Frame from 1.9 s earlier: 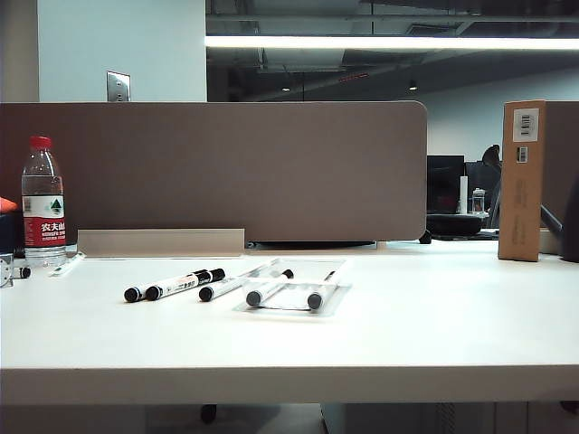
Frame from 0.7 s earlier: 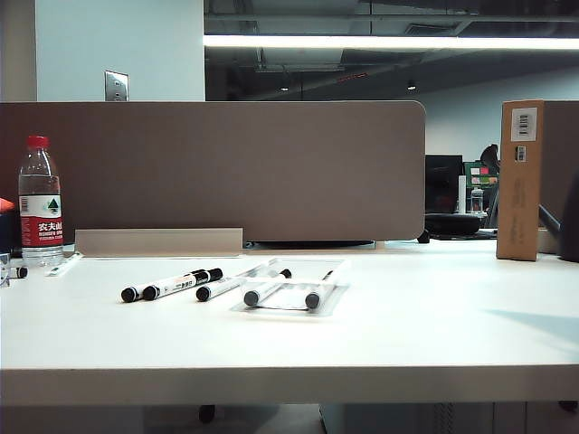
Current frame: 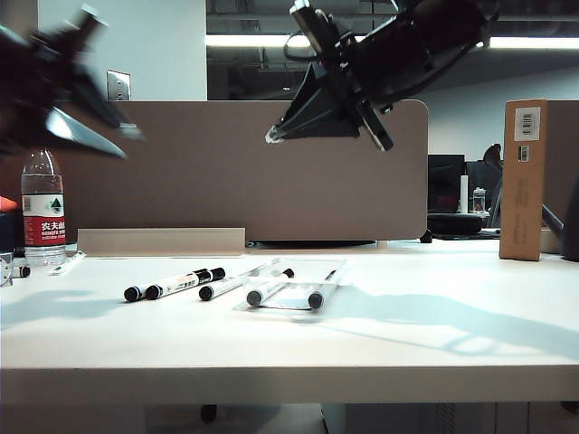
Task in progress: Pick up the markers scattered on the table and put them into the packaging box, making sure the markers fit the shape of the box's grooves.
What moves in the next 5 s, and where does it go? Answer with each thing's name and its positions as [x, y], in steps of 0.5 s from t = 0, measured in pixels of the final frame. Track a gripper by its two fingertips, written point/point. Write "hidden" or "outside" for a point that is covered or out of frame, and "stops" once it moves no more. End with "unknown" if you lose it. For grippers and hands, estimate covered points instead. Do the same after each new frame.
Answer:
white marker with black cap: [168, 285] [168, 285] [168, 285] [168, 285] [166, 285] [188, 246] [278, 206] [290, 239] [281, 265] [287, 278] [291, 287]
white marker with black cap: [185, 284] [185, 284] [185, 284] [187, 283] [195, 284] stops
robot's left gripper: [121, 156]/[137, 139] [105, 248]/[157, 229] [125, 270]/[160, 259] [124, 292]/[159, 282] [140, 295]/[154, 295] [143, 284]/[150, 284] [254, 211]/[261, 205] [276, 255]/[297, 234] [263, 266]/[310, 220] [279, 243]/[312, 204] [199, 256]/[214, 248]
robot's right gripper: [277, 132]/[277, 132] [278, 134]/[278, 134] [276, 125]/[276, 125] [278, 125]/[278, 125] [280, 125]/[280, 125] [282, 127]/[282, 127] [359, 159]/[359, 159] [362, 160]/[362, 160] [354, 164]/[354, 164] [354, 166]/[354, 166] [355, 171]/[355, 171]

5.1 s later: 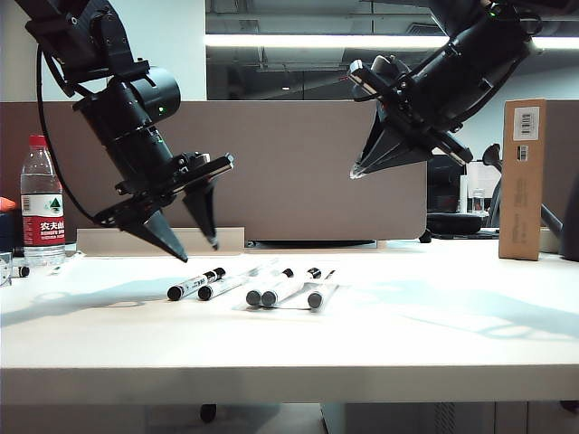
white marker with black cap: [196, 284] [196, 284] [196, 284] [195, 284] [203, 275] [232, 233] [280, 239] [287, 248] [275, 252] [293, 276] [311, 285]
robot's left gripper: [185, 261]/[216, 248] [174, 263]/[202, 256] [174, 288]/[201, 283] [182, 296]/[207, 294] [182, 293]/[190, 293] [217, 236]/[225, 234] [284, 237]/[292, 235] [273, 253]/[299, 246] [262, 256]/[314, 242] [281, 251]/[295, 247] [240, 258]/[269, 256]
robot's right gripper: [355, 170]/[355, 170] [354, 168]/[354, 168] [353, 166]/[353, 166] [352, 163]/[352, 163] [352, 163]/[352, 163] [363, 165]/[363, 165] [366, 165]/[366, 165] [365, 157]/[365, 157] [363, 152]/[363, 152] stops

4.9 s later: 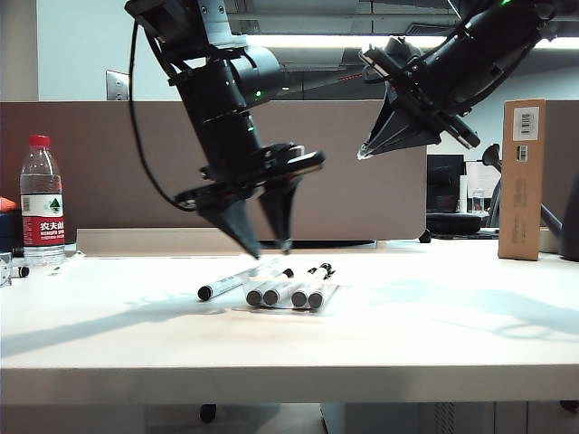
white marker with black cap: [232, 284] [232, 284] [230, 282] [227, 271] [279, 212] [287, 244] [282, 257] [286, 270] [286, 281] [285, 288] [285, 288]
robot's left gripper: [257, 256]/[287, 251] [201, 264]/[229, 264] [199, 289]/[226, 291] [207, 288]/[214, 289] [264, 215]/[272, 212] [282, 247]/[291, 244] [271, 259]/[280, 256] [262, 261]/[295, 251] [275, 257]/[285, 254] [243, 154]/[246, 153] [199, 42]/[203, 39]
robot's right gripper: [363, 152]/[363, 152] [364, 155]/[364, 155] [364, 155]/[364, 155] [363, 151]/[363, 151] [362, 151]/[362, 151] [363, 152]/[363, 152] [363, 152]/[363, 152] [361, 152]/[361, 152] [362, 155]/[362, 155] [377, 125]/[377, 125] [399, 25]/[399, 25]

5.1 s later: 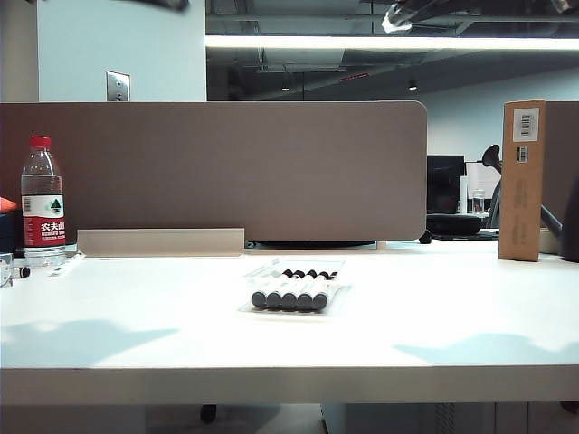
robot's left gripper: [178, 6]/[181, 2] outside outside outside outside outside stops
robot's right gripper: [397, 12]/[397, 12] [396, 8]/[396, 8] [396, 8]/[396, 8] [395, 9]/[395, 9] [396, 9]/[396, 9] [396, 9]/[396, 9] [396, 9]/[396, 9] [396, 9]/[396, 9] [396, 9]/[396, 9] [401, 7]/[401, 7] outside

